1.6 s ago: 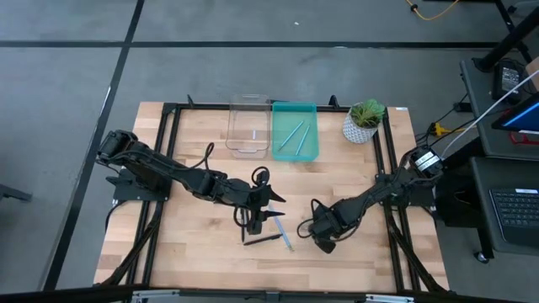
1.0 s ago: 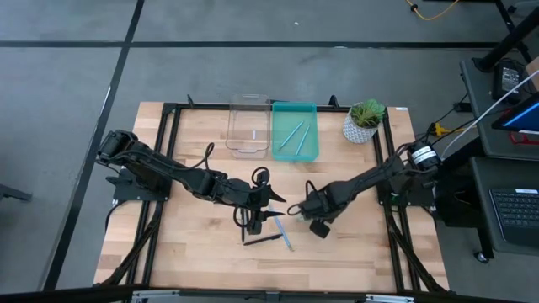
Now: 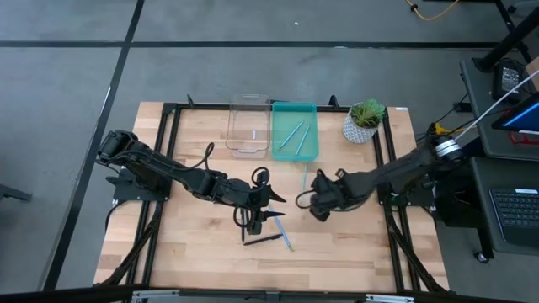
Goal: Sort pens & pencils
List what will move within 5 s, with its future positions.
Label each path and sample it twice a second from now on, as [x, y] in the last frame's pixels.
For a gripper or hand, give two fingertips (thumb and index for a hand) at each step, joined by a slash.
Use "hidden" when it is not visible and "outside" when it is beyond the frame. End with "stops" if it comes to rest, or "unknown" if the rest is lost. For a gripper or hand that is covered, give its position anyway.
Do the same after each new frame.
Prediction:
teal pencil: [303, 182] [300, 183] [297, 184] [297, 184] [297, 188] [297, 193] [296, 197] [296, 199] [296, 199] stops
robot's left gripper: [286, 202]/[285, 213] [286, 203]/[285, 214] [286, 201]/[285, 212] [285, 201]/[284, 212] [285, 201]/[284, 212] [285, 201]/[284, 212] [285, 201]/[284, 212] [277, 204]/[275, 214] stops
robot's right gripper: [322, 194]/[322, 194] [305, 191]/[305, 191] [301, 179]/[301, 179] [293, 179]/[294, 179] [295, 184]/[295, 184] [292, 196]/[292, 196] [291, 189]/[291, 189] [297, 171]/[297, 171] [296, 177]/[296, 177] [300, 178]/[300, 178] [305, 180]/[305, 180]

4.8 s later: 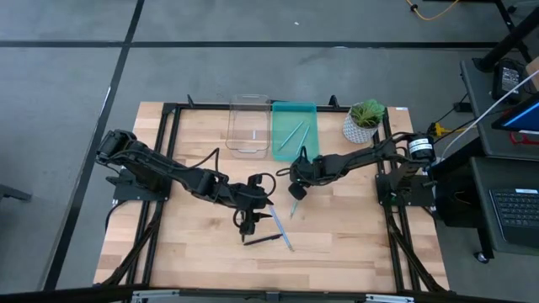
robot's left gripper: [273, 205]/[272, 216] [273, 205]/[272, 216] [273, 205]/[272, 216] [274, 205]/[272, 216] [274, 204]/[273, 214] [277, 196]/[277, 207] [280, 194]/[280, 205] [283, 189]/[284, 200] stops
robot's right gripper: [303, 179]/[303, 179] [307, 182]/[307, 182] [314, 186]/[314, 186] [317, 175]/[317, 175] [325, 184]/[325, 184] [329, 181]/[329, 181] [325, 186]/[325, 186] [329, 179]/[329, 179] [323, 178]/[323, 178] [321, 179]/[321, 179] [319, 181]/[319, 181]

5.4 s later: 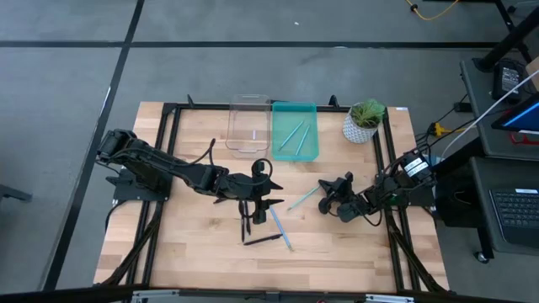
robot's left gripper: [283, 189]/[284, 200] [285, 190]/[288, 200] [293, 197]/[296, 207] [293, 199]/[296, 209] [293, 199]/[298, 210] [293, 200]/[296, 209] [293, 199]/[297, 207] stops

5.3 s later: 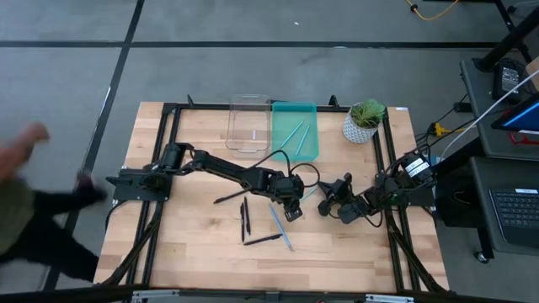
teal pencil: [303, 199] [302, 199] [301, 198] [300, 198] [299, 198] [294, 198] [286, 201] [284, 191] [290, 156] [289, 146] [291, 139]
passer-by's right hand: [40, 126]/[48, 136] [61, 75]/[67, 83] outside outside outside outside outside outside outside outside outside
robot's left gripper: [294, 196]/[298, 205] [294, 197]/[298, 205] [294, 200]/[298, 208] [291, 200]/[295, 208] [287, 205]/[290, 213] [288, 205]/[288, 206] [286, 204]/[286, 204] [283, 198]/[283, 198] [285, 148]/[285, 149] [287, 131]/[287, 131] [289, 137]/[290, 138]
robot's right gripper: [317, 183]/[317, 183] [316, 184]/[316, 184] [315, 184]/[315, 184] [316, 185]/[316, 185] [316, 184]/[316, 184] [316, 185]/[316, 185] [315, 183]/[317, 180] [327, 164]/[333, 158] [339, 158]/[344, 152] stops

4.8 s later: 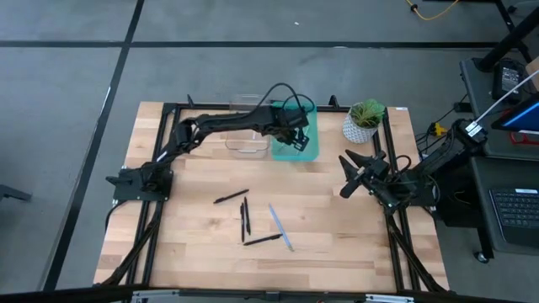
robot's left gripper: [291, 138]/[291, 138] [290, 135]/[294, 137] [296, 146]/[300, 150] [270, 166]/[271, 172] [267, 184]/[267, 192] [256, 193]/[255, 201] [254, 182]/[254, 188] [255, 181]/[255, 188] [256, 181]/[256, 188] [256, 181]/[256, 188] [255, 185]/[255, 192]
robot's right gripper: [340, 157]/[345, 151] [339, 157]/[345, 151] [339, 158]/[345, 152] [328, 171]/[333, 164] [314, 199]/[316, 191] [300, 207]/[302, 199] [275, 220]/[277, 212] [273, 221]/[277, 214] [278, 221]/[279, 214] [278, 210]/[278, 209] [281, 201]/[281, 201]

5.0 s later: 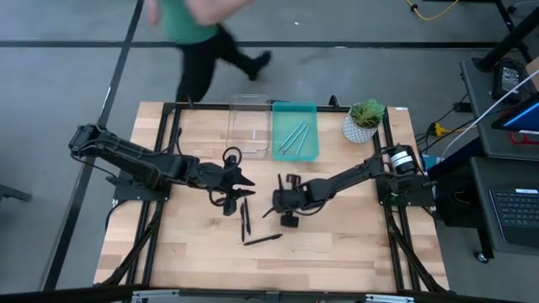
light blue pencil: hidden hidden hidden [302, 181] [301, 183] [300, 185] [300, 184] [298, 188] [295, 202] [293, 212] [291, 217]
robot's left gripper: [255, 185]/[255, 192] [255, 186]/[256, 193] [262, 180]/[263, 187] [280, 171]/[281, 178] [280, 173]/[281, 179] stops
robot's right gripper: [281, 201]/[281, 201] [294, 190]/[294, 190] [328, 177]/[328, 177] [327, 180]/[329, 175] [320, 189]/[323, 179] [318, 192]/[321, 183] [320, 191]/[320, 190] [318, 194]/[319, 193] [316, 197]/[317, 196] [317, 219]/[317, 218] [309, 230]/[307, 218]

